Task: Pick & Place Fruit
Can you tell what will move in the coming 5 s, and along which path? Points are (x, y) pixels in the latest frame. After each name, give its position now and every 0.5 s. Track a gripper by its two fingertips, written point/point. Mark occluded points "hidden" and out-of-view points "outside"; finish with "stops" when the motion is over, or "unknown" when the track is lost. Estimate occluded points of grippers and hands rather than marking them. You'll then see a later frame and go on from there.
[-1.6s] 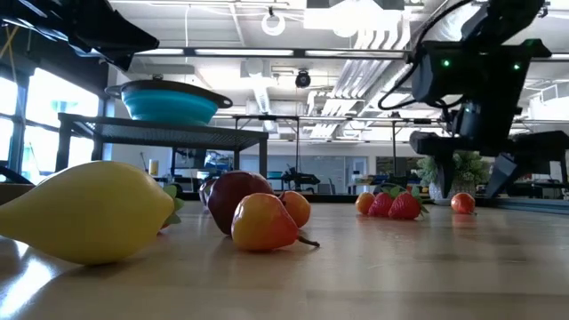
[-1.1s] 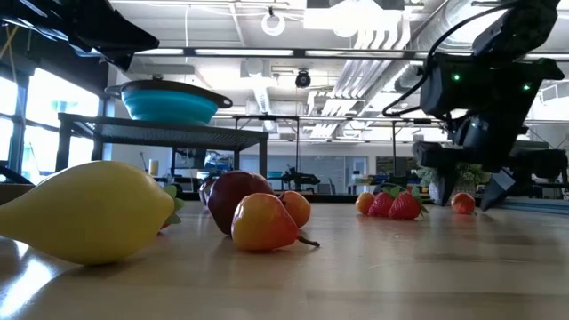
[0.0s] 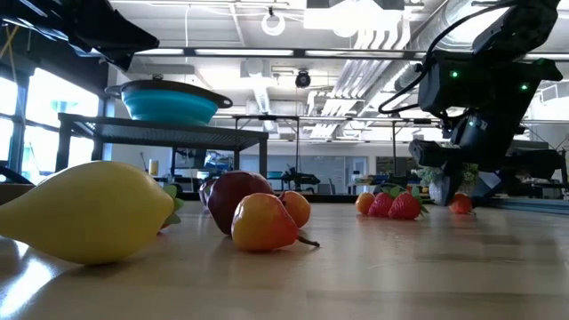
small red-orange pear: (461, 204) (460, 204) (445, 200) (407, 139) (369, 79) (336, 36) (311, 21) (290, 9) (276, 1) hidden hidden
robot's left gripper: (158, 41)/(157, 40) (158, 41)/(157, 40) (158, 41)/(157, 40) (159, 40)/(158, 39) (159, 40)/(159, 40) (168, 54)/(168, 53) (174, 58)/(174, 57) (184, 56)/(183, 47) (188, 40)/(182, 15) (192, 32)/(186, 10) (207, 19)/outside
robot's right gripper: (447, 204)/(469, 207) (450, 205)/(466, 206) (435, 201)/(450, 204) (364, 109)/(374, 119) (343, 39)/(348, 52) (330, 26)/(333, 38) (308, 9)/(311, 22) outside/(289, 12) outside outside outside

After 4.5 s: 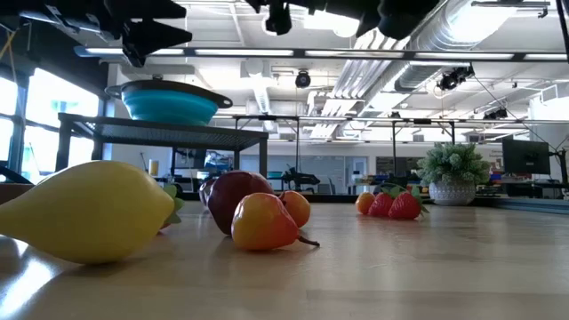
robot's left gripper: (192, 32)/(186, 10) (207, 19)/outside (210, 3)/outside (213, 6)/outside (212, 0)/outside outside outside outside outside (204, 3)/(204, 3) (175, 8)/(175, 8)
robot's right gripper: outside outside outside outside outside outside outside outside outside outside/(256, 4) (259, 8)/(267, 23)

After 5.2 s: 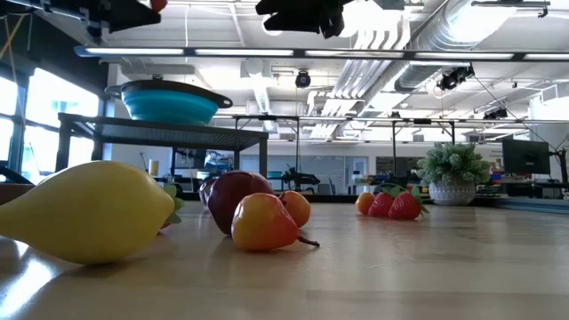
small red-orange pear: (157, 3) (140, 1) (149, 3) (159, 26) (172, 61) hidden hidden hidden hidden hidden hidden
robot's left gripper: (161, 16)/(161, 16) (143, 13)/(143, 13) (148, 13)/(148, 13) (163, 43)/(163, 43) (162, 78)/(162, 78) (161, 107)/(161, 107) (163, 121)/(163, 120) (166, 108)/(169, 108) (175, 66)/(175, 66) (159, 31)/(159, 31) (142, 30)/(142, 30)
robot's right gripper: (259, 9)/(266, 23) (260, 9)/(266, 23) (259, 11)/(266, 24) (259, 11)/(266, 24) (259, 11)/(266, 25) (256, 18)/(263, 31) (251, 26)/(259, 38) (251, 26)/(259, 38) (252, 27)/(259, 38) (256, 32)/(264, 43) (260, 21)/(268, 33)

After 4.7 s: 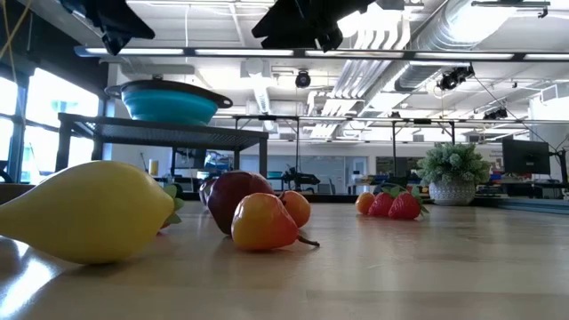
robot's left gripper: (153, 36)/(153, 36) (137, 35)/(137, 35) (146, 58)/(146, 58) (156, 42)/(156, 42) (151, 34)/(151, 34) (129, 16)/(129, 16) stops
robot's right gripper: (256, 32)/(264, 42) (261, 17)/(269, 30) (261, 17)/(269, 30) (261, 21)/(270, 34) (261, 21)/(270, 34) (263, 23)/(271, 38) (256, 59)/(267, 70) (340, 128)/(356, 140) (421, 151)/(422, 154) (437, 196)/(434, 194) (427, 209)/(425, 205)

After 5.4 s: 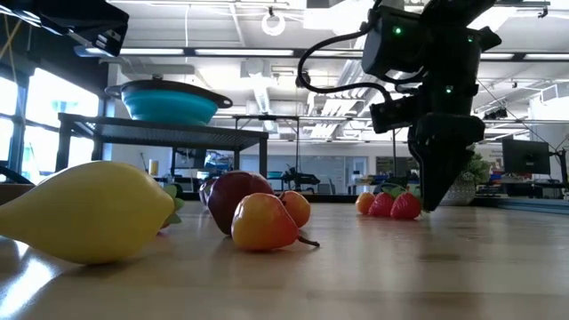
red strawberry: (406, 206) (400, 205) (400, 205) (359, 139) (299, 54) (279, 20) hidden hidden hidden hidden hidden
robot's left gripper: (126, 16)/(126, 16) (126, 15)/(126, 15) (126, 16)/(126, 16) (126, 16)/(126, 16) (126, 15)/(126, 15) (126, 15)/(126, 15) (127, 17)/(127, 17) (127, 17)/(127, 17) (127, 18)/(127, 18) (150, 26)/(138, 16) (179, 28)/(161, 6)
robot's right gripper: (428, 209)/(426, 206) (427, 208)/(426, 207) (428, 208)/(428, 208) (382, 144)/(382, 144) (311, 66)/(312, 66) (287, 12)/(287, 12) (265, 12)/(265, 12) (251, 7)/(251, 7) stops

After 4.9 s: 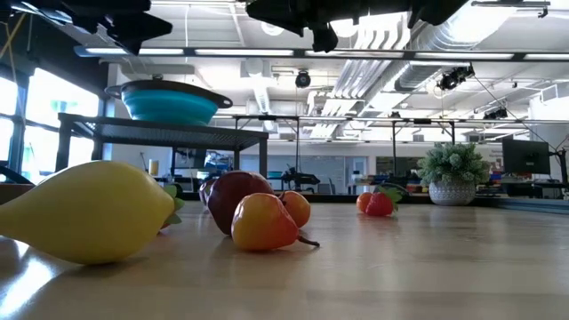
robot's left gripper: (172, 25)/(151, 3) (187, 32)/(181, 8) (195, 26)/outside (206, 2)/outside (232, 12)/outside (254, 11)/outside (256, 9)/outside (256, 10)/outside (256, 9)/outside (255, 6)/outside (255, 5)/outside
robot's right gripper: (251, 8)/(251, 8) (251, 8)/(251, 9) (250, 8)/(250, 8) (248, 3)/(248, 3) (246, 4)/(246, 4) (247, 8)/(247, 8) (247, 15)/(247, 15) (249, 27)/(249, 27) stops

